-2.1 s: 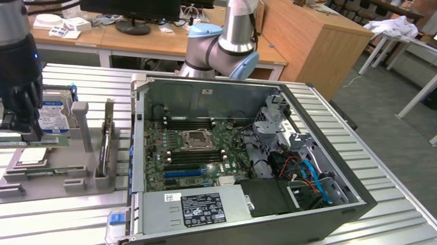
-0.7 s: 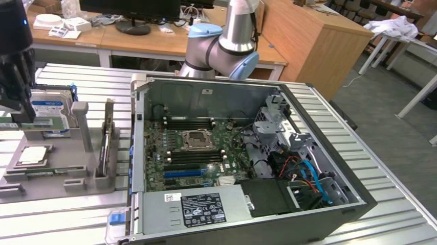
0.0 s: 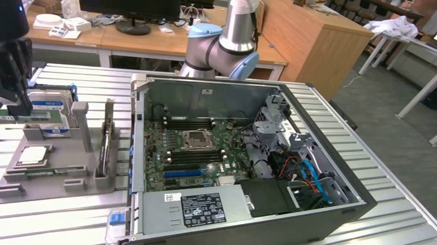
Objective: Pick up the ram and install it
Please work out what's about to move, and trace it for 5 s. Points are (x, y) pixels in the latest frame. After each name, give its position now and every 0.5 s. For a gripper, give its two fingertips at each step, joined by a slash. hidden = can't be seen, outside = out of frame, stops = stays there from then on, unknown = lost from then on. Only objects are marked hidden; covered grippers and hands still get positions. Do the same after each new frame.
green RAM stick: (12, 116) (9, 113) (8, 111) (8, 111) (11, 111) (16, 111) (22, 111) (28, 111) (34, 111) (39, 111) (44, 111)
gripper: (24, 110)/(24, 111) (22, 106)/(22, 106) (22, 105)/(22, 106) (22, 105)/(22, 106) (26, 105)/(26, 106) (32, 105)/(32, 106) (39, 105)/(38, 106) (45, 106)/(45, 106) (51, 106)/(50, 106) (57, 106)/(56, 107) (63, 106)/(63, 107)

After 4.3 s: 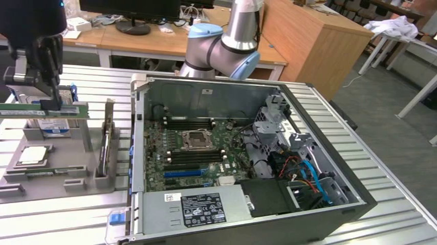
green RAM stick: (37, 111) (42, 111) (47, 111) (53, 111) (58, 111) (65, 112) (71, 112) (78, 112) (85, 112) (92, 112) (98, 112)
gripper: (54, 106)/(54, 107) (60, 106)/(60, 107) (66, 106)/(66, 107) (71, 106)/(71, 107) (76, 106)/(76, 107) (82, 107)/(82, 107) (88, 107)/(88, 107) (94, 107)/(94, 108) (101, 107)/(100, 108) (107, 107)/(107, 108) (113, 107)/(113, 108)

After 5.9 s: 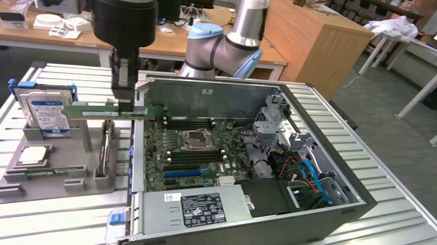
green RAM stick: (110, 112) (118, 112) (126, 113) (133, 113) (140, 113) (147, 113) (155, 113) (162, 114) (169, 114) (176, 114) (183, 114)
gripper: (126, 108)/(126, 108) (133, 108)/(132, 109) (140, 108)/(140, 109) (147, 108)/(147, 109) (153, 108)/(153, 109) (160, 109)/(160, 109) (167, 109)/(167, 109) (174, 109)/(174, 110) (181, 109)/(181, 110) (187, 109)/(187, 110) (197, 109)/(197, 110)

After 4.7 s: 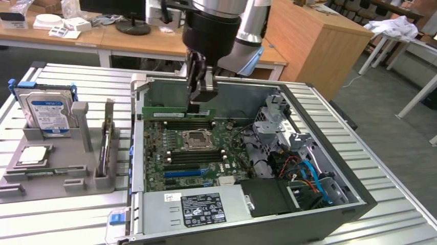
green RAM stick: (179, 114) (186, 114) (192, 114) (198, 114) (202, 114) (205, 114) (209, 114) (212, 114) (213, 114) (213, 112) (212, 110)
gripper: (191, 109)/(191, 110) (200, 110)/(200, 110) (205, 110)/(206, 110) (211, 110)/(211, 110) (217, 110)/(217, 111) (222, 110)/(222, 111) (225, 110)/(225, 111) (225, 110)/(225, 111) (225, 110)/(225, 110) (224, 108)/(224, 109) (223, 106)/(223, 107)

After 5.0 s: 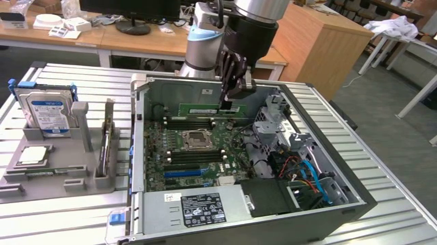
gripper: (223, 106)/(223, 107) (222, 104)/(222, 104) (221, 101)/(221, 102) (220, 99)/(220, 99) (219, 97)/(219, 98) (219, 97)/(219, 98) (219, 98)/(219, 98) (218, 100)/(218, 101) (218, 104)/(218, 104) (217, 107)/(217, 108) (216, 110)/(216, 111)

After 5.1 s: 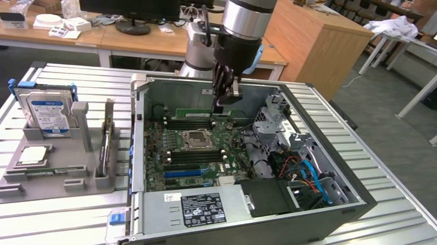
green RAM stick: (206, 114) (205, 117) (204, 119) (204, 121) (203, 122) (203, 123) (203, 124) stops
gripper: (216, 111)/(216, 112) (215, 114)/(215, 114) (214, 116)/(215, 116) (214, 117)/(214, 117) (214, 118)/(214, 119) (213, 120)/(214, 120) (213, 121)/(213, 121) stops

